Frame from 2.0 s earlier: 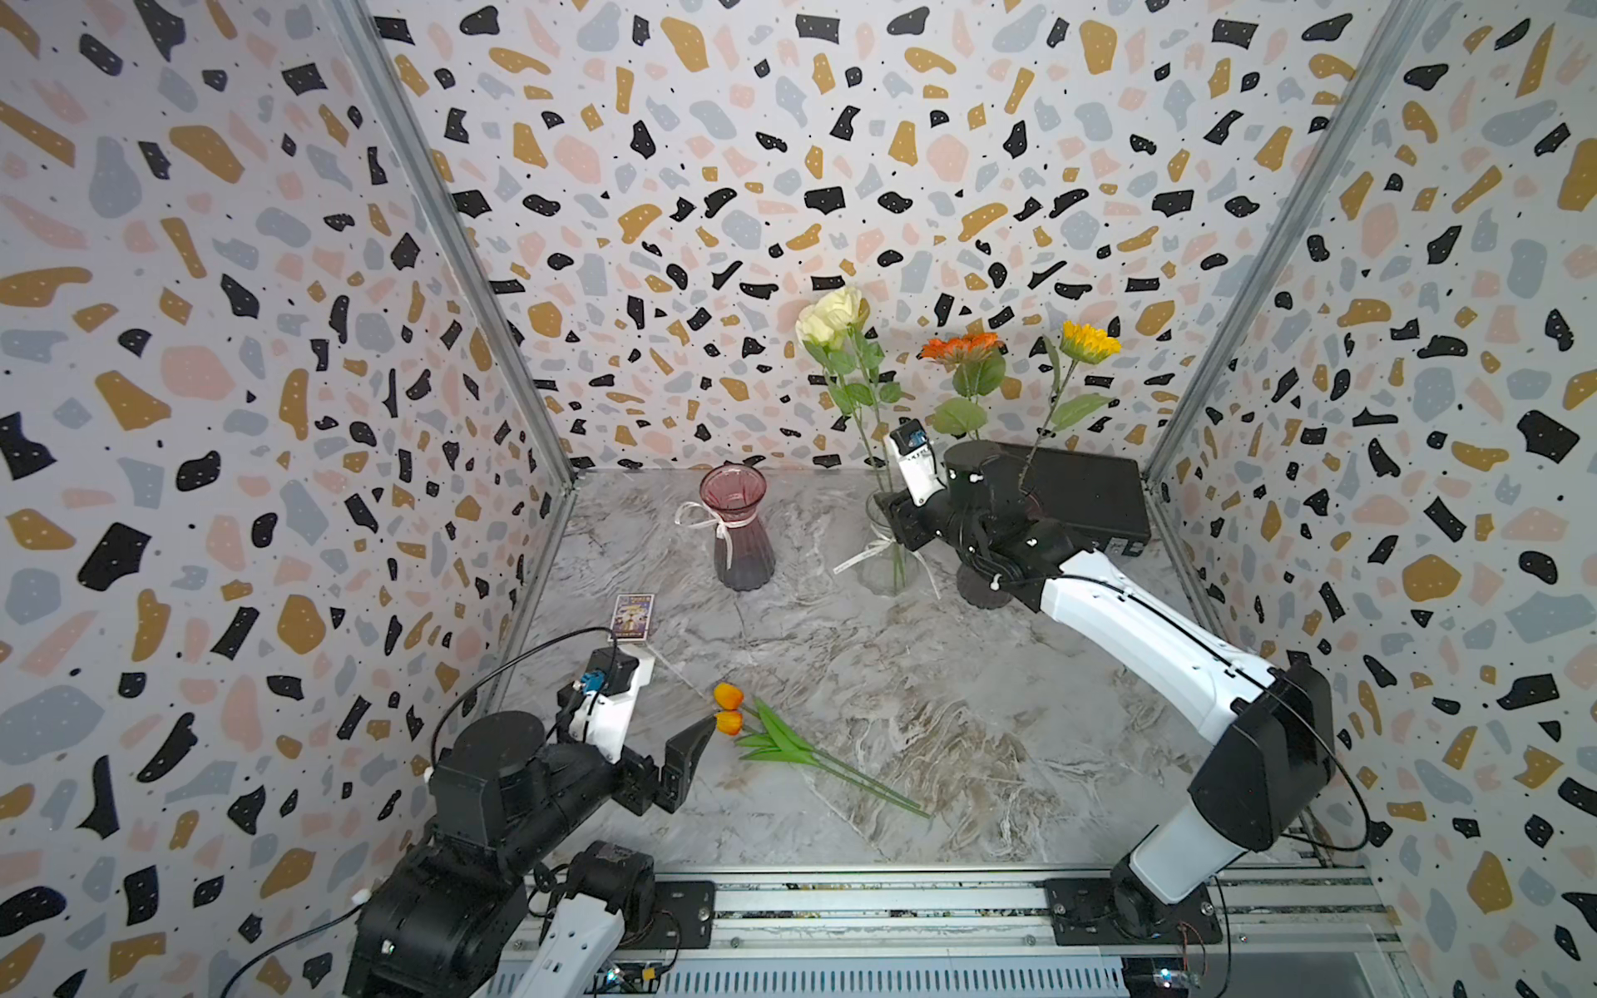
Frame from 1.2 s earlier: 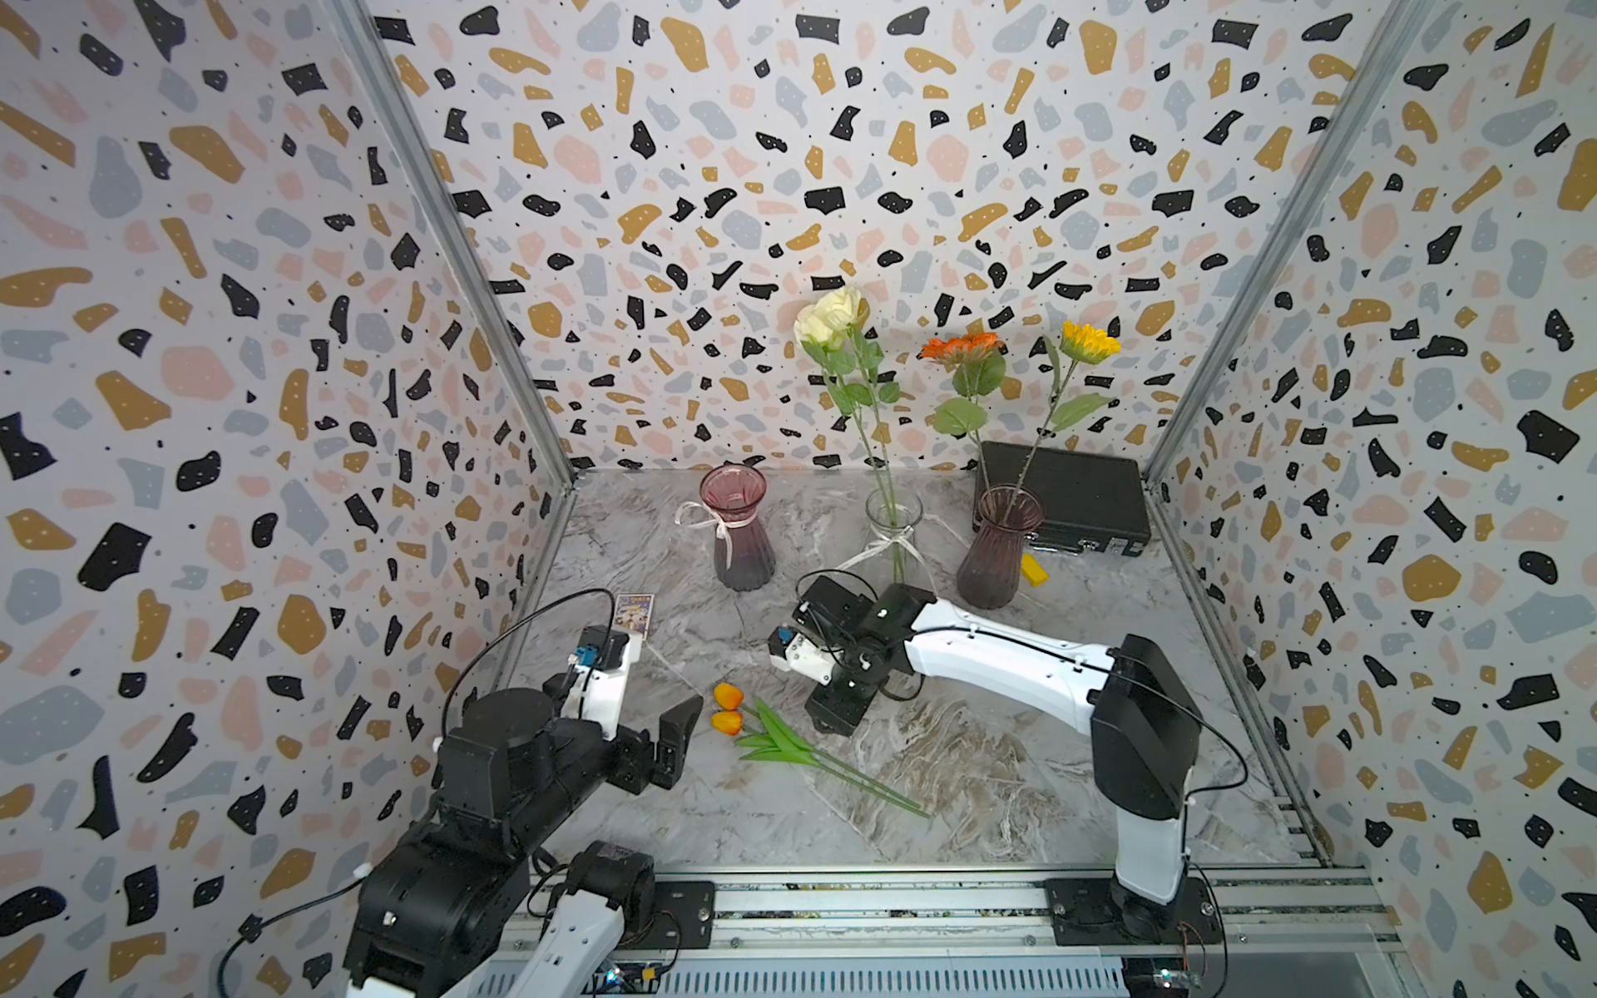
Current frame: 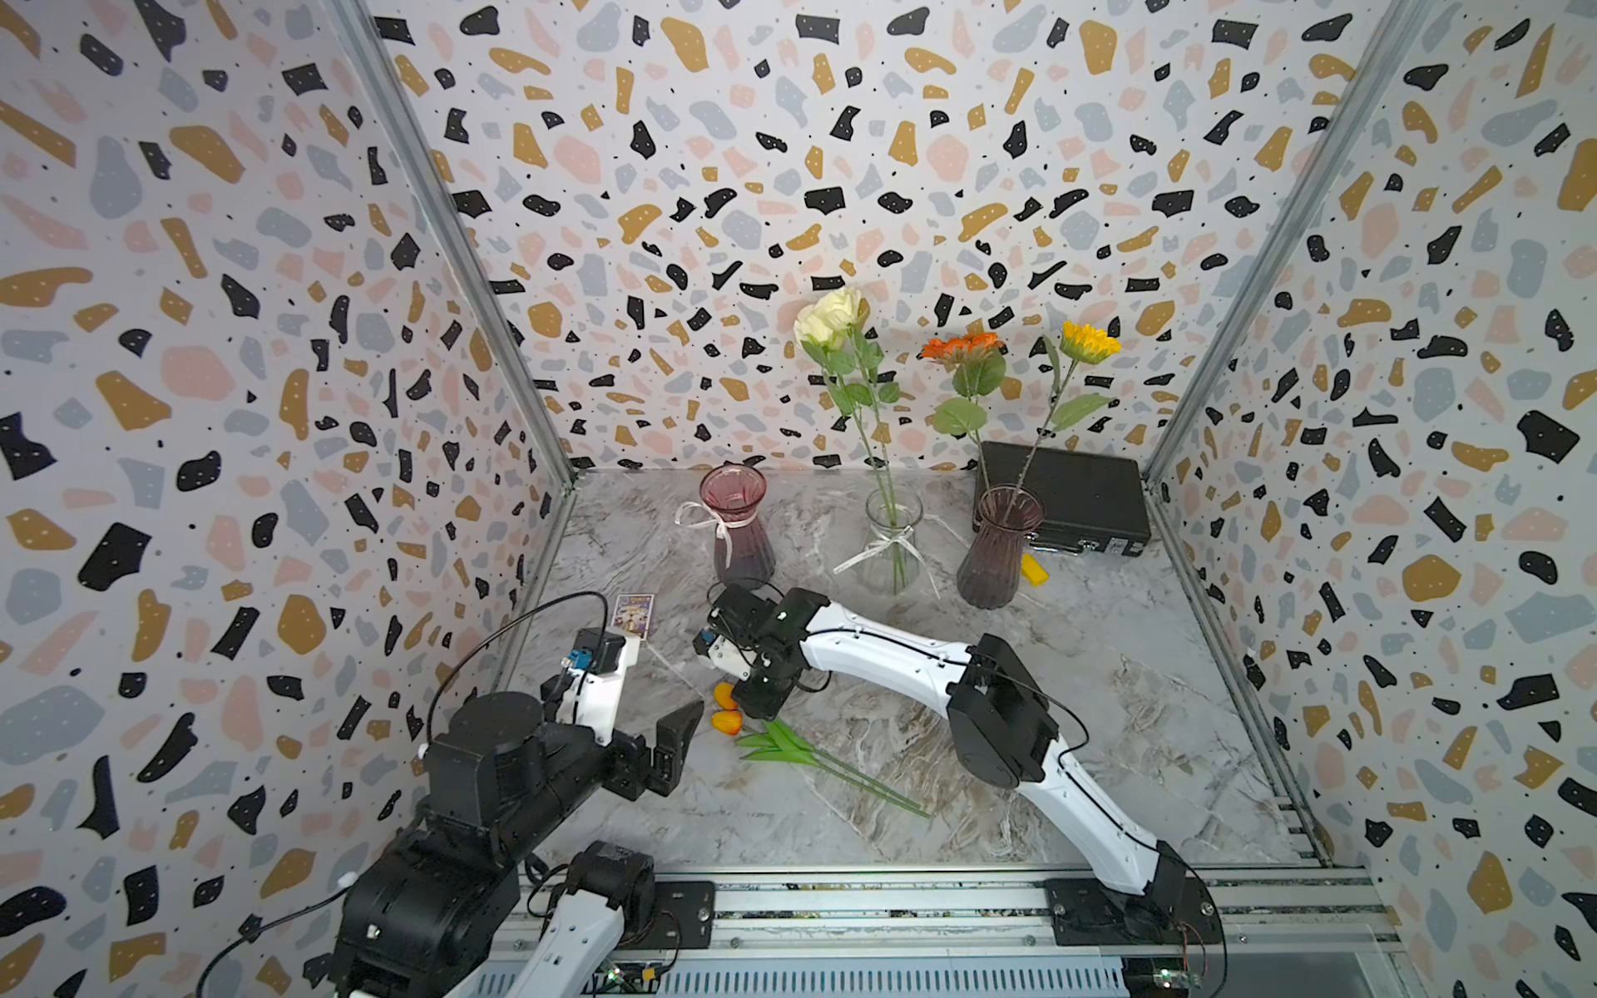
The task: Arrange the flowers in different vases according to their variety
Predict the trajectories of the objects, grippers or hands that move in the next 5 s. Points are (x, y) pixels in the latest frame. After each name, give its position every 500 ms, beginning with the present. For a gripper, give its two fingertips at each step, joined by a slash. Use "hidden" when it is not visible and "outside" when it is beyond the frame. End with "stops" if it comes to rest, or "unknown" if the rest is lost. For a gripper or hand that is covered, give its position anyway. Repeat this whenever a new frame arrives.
orange tulip: (803, 746) (803, 747) (814, 725) (829, 705) (838, 702) stops
orange tulip: (801, 758) (798, 758) (812, 732) (827, 711) stops
robot's left gripper: (627, 673)/(702, 705) (630, 674)/(703, 707) (633, 675)/(705, 710) (632, 677)/(705, 713) (632, 677)/(704, 714) (670, 672)/(736, 685) (716, 758)/(765, 734) (736, 787)/(789, 750) (760, 777)/(815, 739) (741, 748)/(793, 704) (729, 745)/(784, 707)
robot's right gripper: (743, 718)/(756, 701) (744, 727)/(755, 711) (753, 694)/(765, 679) (799, 642)/(815, 630) (798, 671)/(825, 651) (815, 631)/(844, 611) (931, 631)/(962, 619) (910, 666)/(935, 653) (918, 663)/(939, 649) (876, 715)/(891, 702) (862, 732)/(877, 719)

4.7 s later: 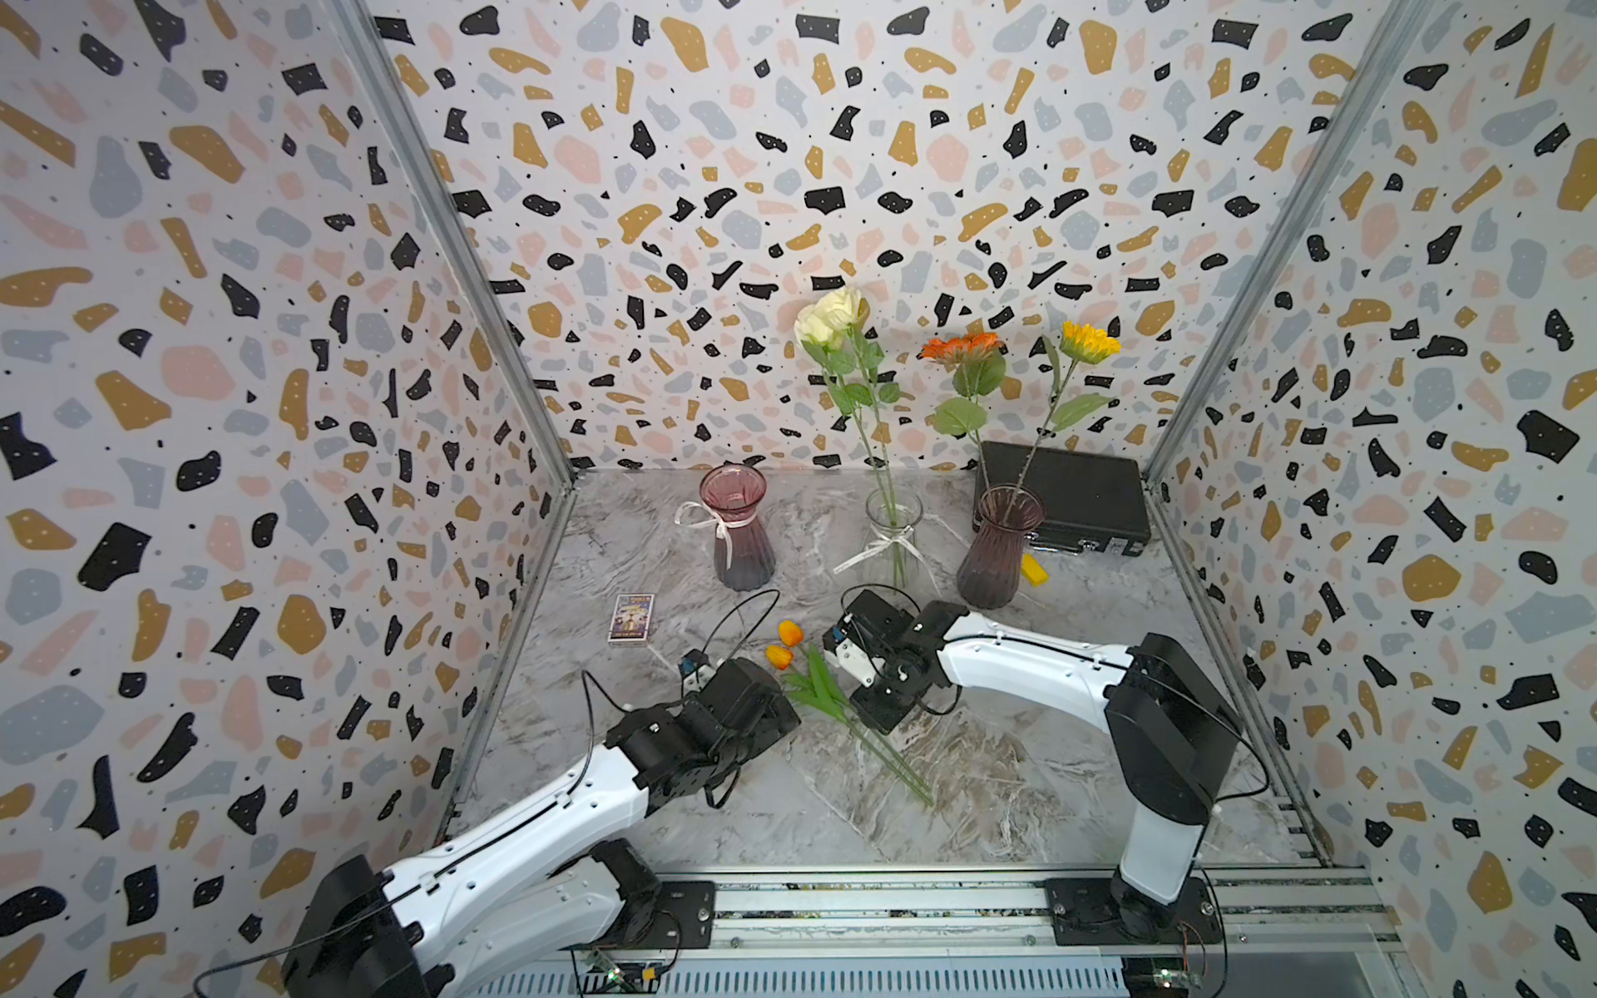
orange tulip: (841, 701) (841, 701) (838, 696) (836, 691) (836, 679) (834, 594) (793, 440) (767, 384) (752, 366) (757, 386) (746, 413)
robot's left gripper: (736, 745)/(790, 704) (728, 745)/(784, 708) (725, 745)/(781, 708) (722, 747)/(777, 709) (718, 750)/(773, 712) (703, 730)/(764, 705) (701, 654)/(769, 666) (696, 637)/(764, 678) (689, 635)/(757, 684) stops
robot's right gripper: (861, 722)/(876, 708) (854, 729)/(868, 717) (834, 710)/(848, 699) (817, 696)/(831, 684) (824, 681)/(825, 680) (843, 605)/(844, 604) (794, 443)/(795, 443) (752, 402)/(752, 402) (760, 371)/(761, 371) (769, 366)/(770, 366) (756, 418)/(757, 417)

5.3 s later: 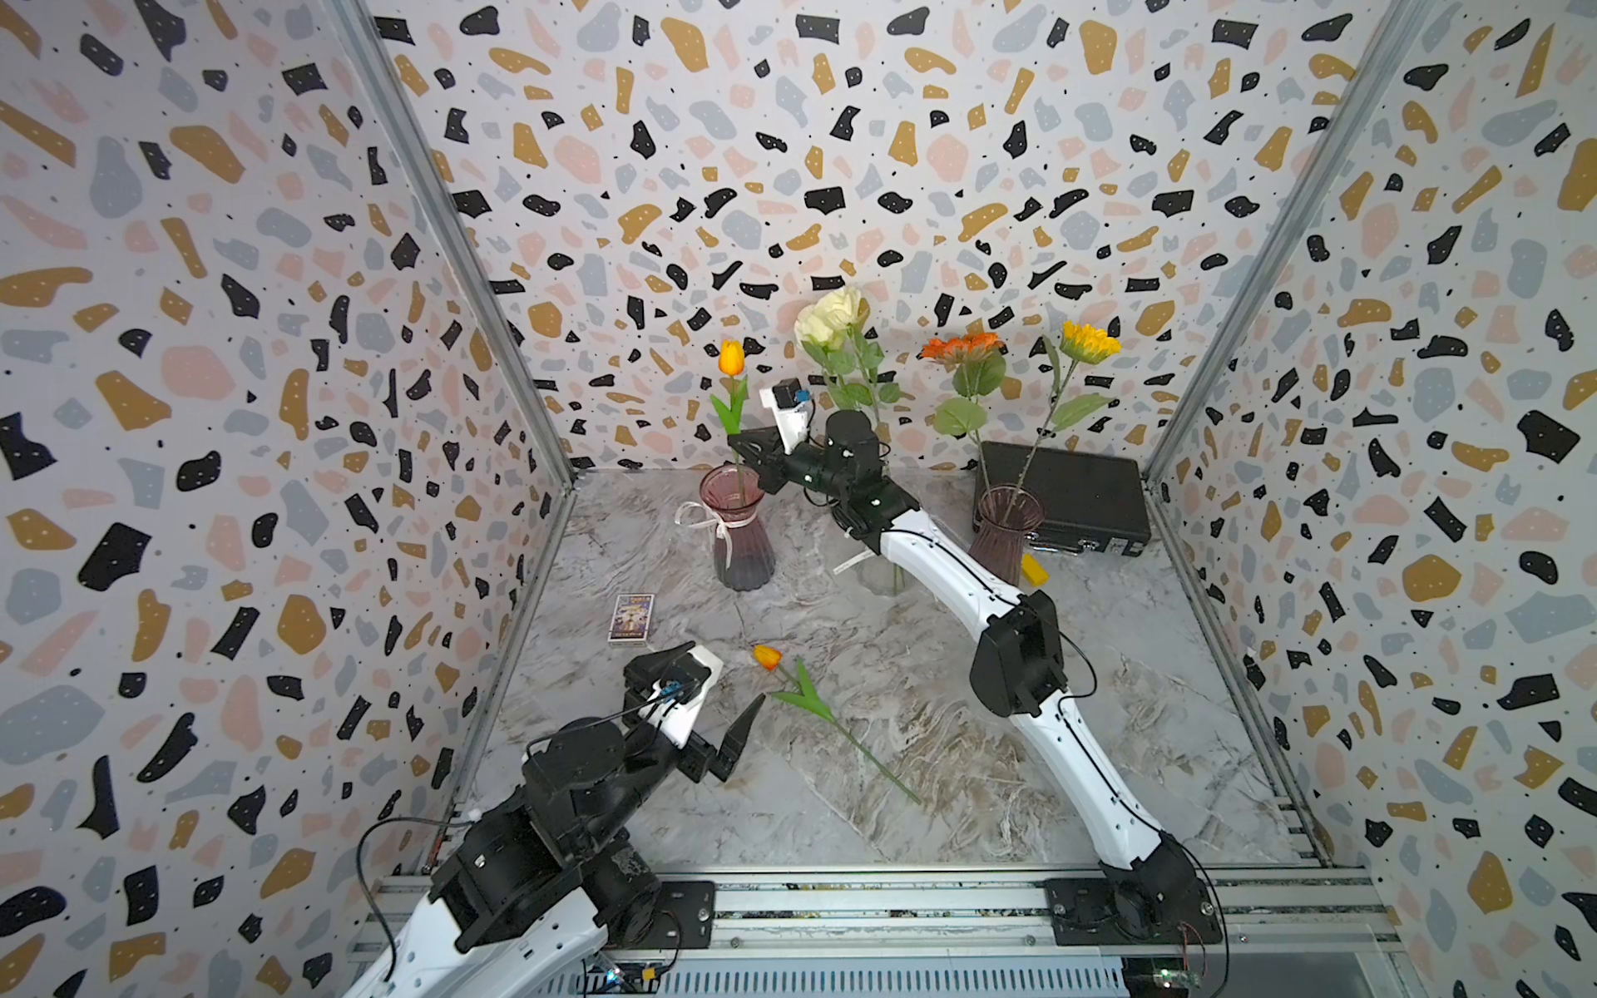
orange tulip: (734, 432) (726, 452) (733, 464) stops
orange tulip: (821, 711) (821, 711) (821, 711) (821, 711) (821, 711) (821, 711) (821, 711) (821, 711) (821, 711) (812, 705) (797, 661)
robot's left gripper: (697, 646)/(762, 696) (693, 646)/(759, 695) (694, 646)/(759, 696) (691, 651)/(756, 702) (653, 650)/(724, 700) (620, 654)/(698, 694) stops
robot's right gripper: (738, 438)/(739, 437) (726, 465)/(734, 458) (728, 472)/(741, 461) (736, 459)/(751, 446) (801, 509)/(820, 488) (816, 697)/(831, 675) (800, 725)/(815, 706) (801, 720)/(814, 700) (800, 706)/(812, 687) (796, 703)/(797, 701) (795, 690)/(796, 689)

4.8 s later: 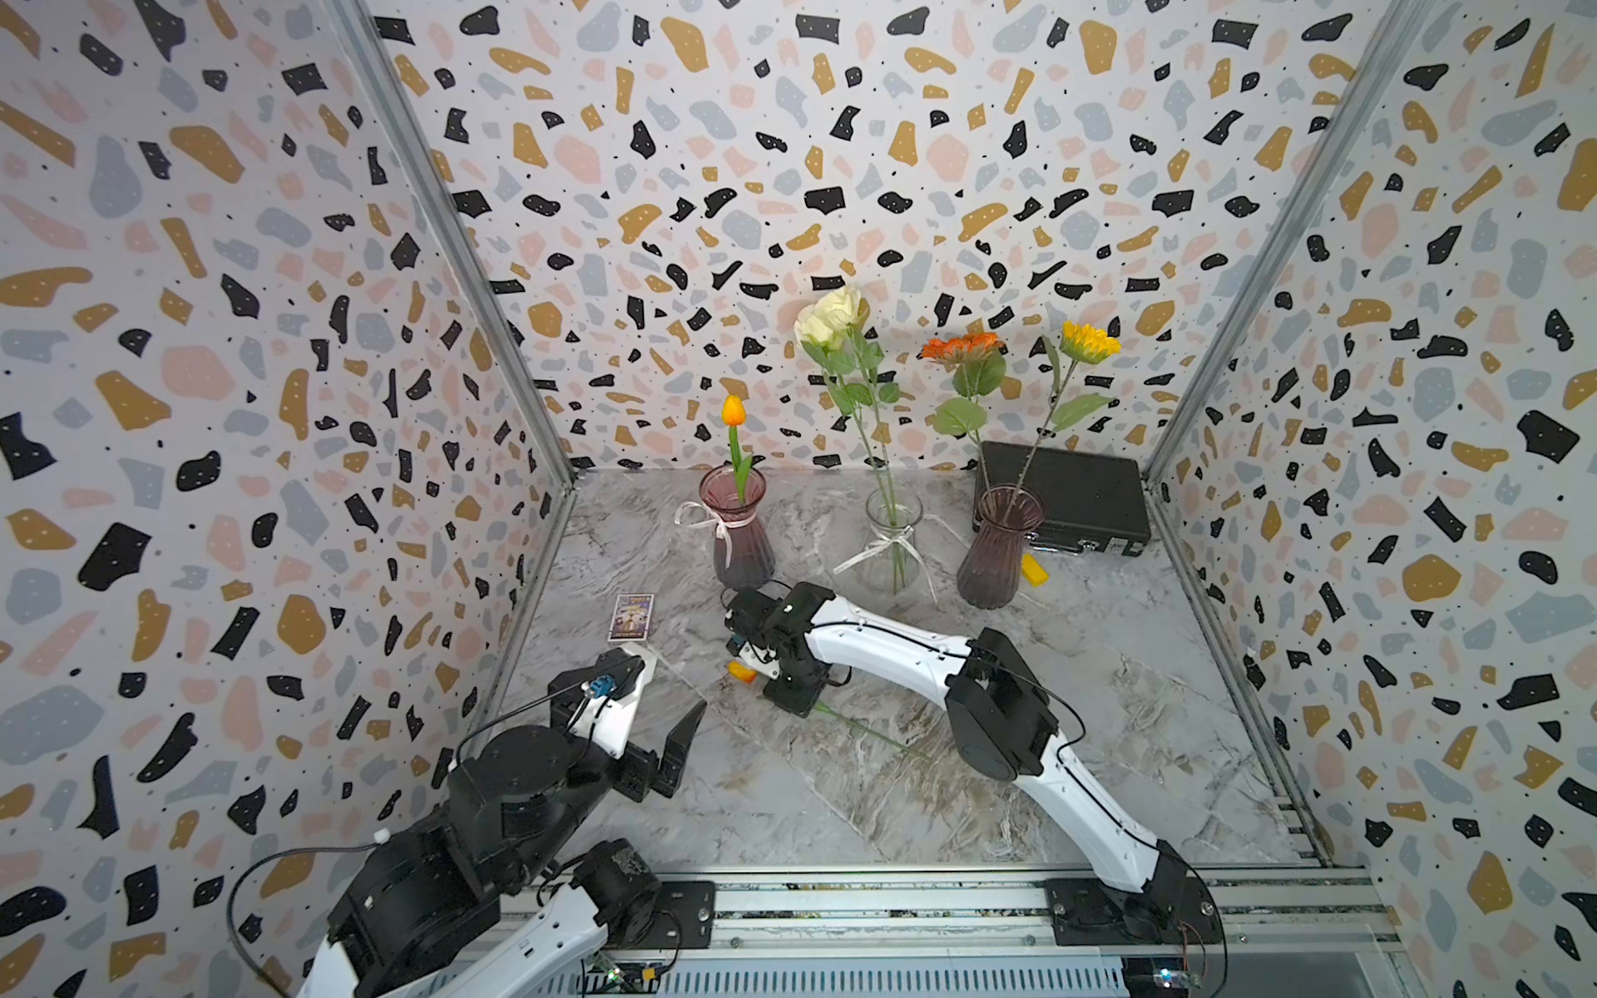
orange tulip: (803, 699) (786, 604) (765, 454) (750, 380) (742, 378) (737, 412) (734, 459) (734, 474) (736, 474) (739, 484) (739, 487)
robot's left gripper: (629, 663)/(703, 704) (619, 669)/(694, 709) (618, 669)/(694, 709) (618, 670)/(693, 710) (620, 670)/(695, 712) (621, 672)/(696, 715) (625, 674)/(698, 717) (626, 673)/(699, 716) (627, 672)/(700, 716) (622, 673)/(696, 717) (639, 633)/(716, 673)
robot's right gripper: (795, 703)/(796, 701) (781, 599)/(782, 598) (782, 428)/(783, 428) (764, 368)/(765, 367) (760, 354)/(761, 353) (754, 381)/(756, 380) (741, 439)/(742, 438) (739, 459)/(744, 456) (728, 475)/(748, 461) (719, 488)/(745, 468) (770, 512)/(828, 470)

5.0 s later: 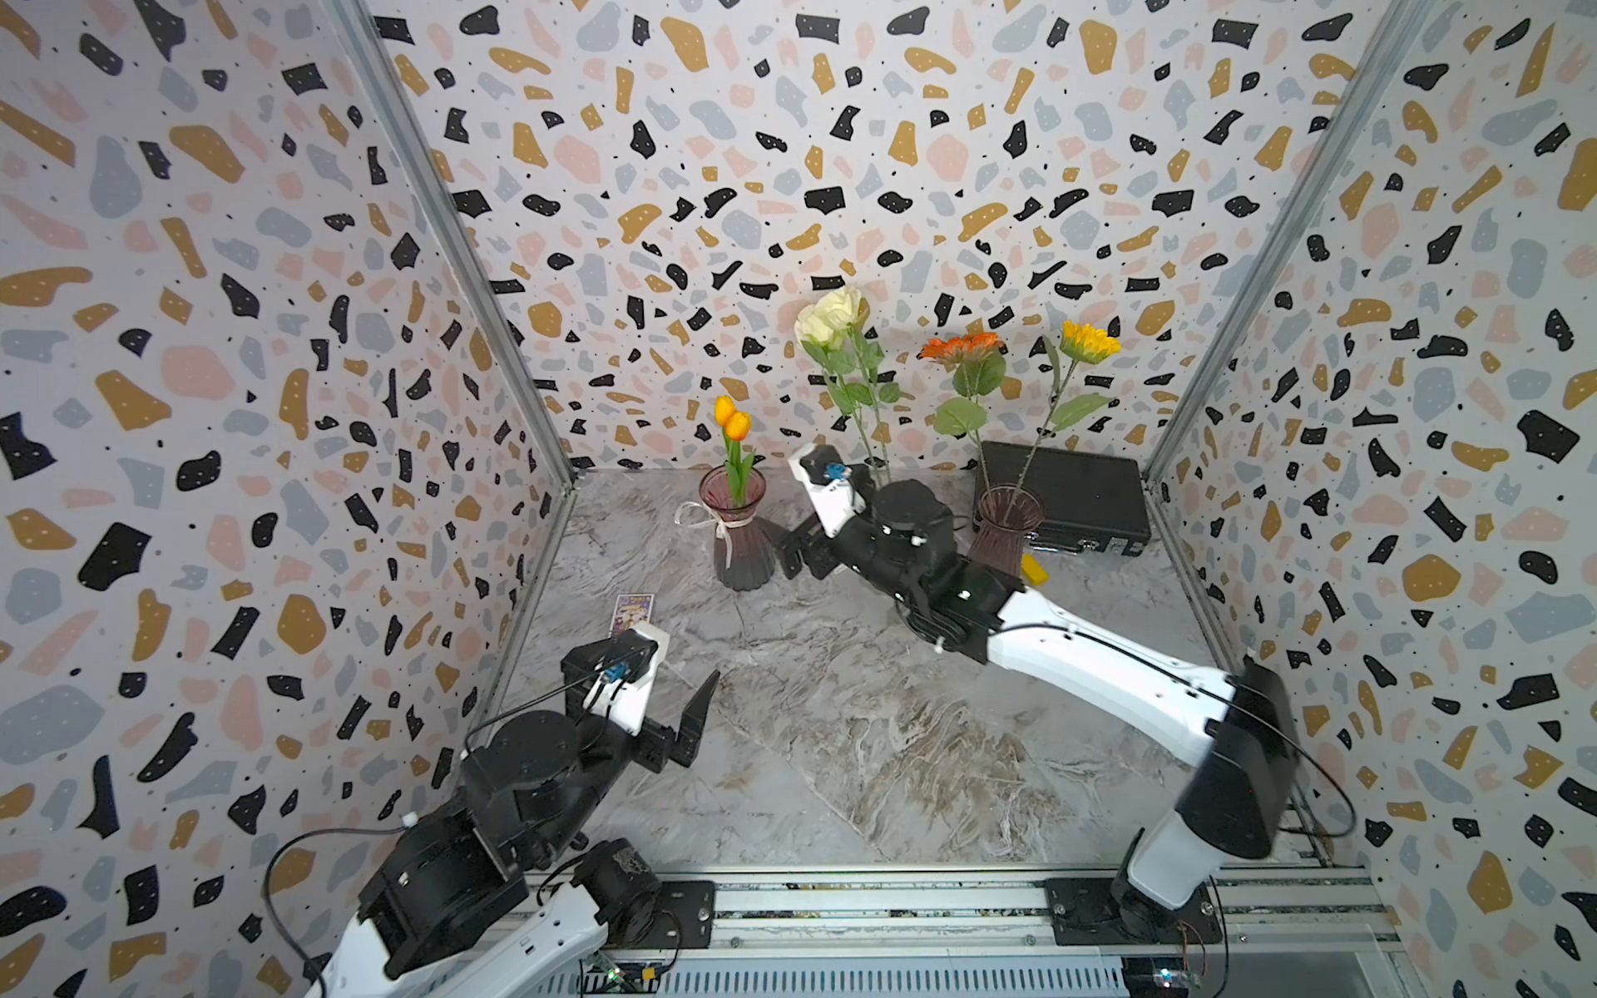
robot's left gripper: (639, 633)/(716, 673) (639, 614)/(720, 632) (625, 629)/(695, 619) (655, 617)/(720, 620) (625, 625)/(690, 620) stops
robot's right gripper: (770, 512)/(828, 470) (1028, 587)/(1109, 571) (1090, 627)/(1161, 638) (1062, 633)/(1127, 638) (1072, 611)/(1135, 620) stops

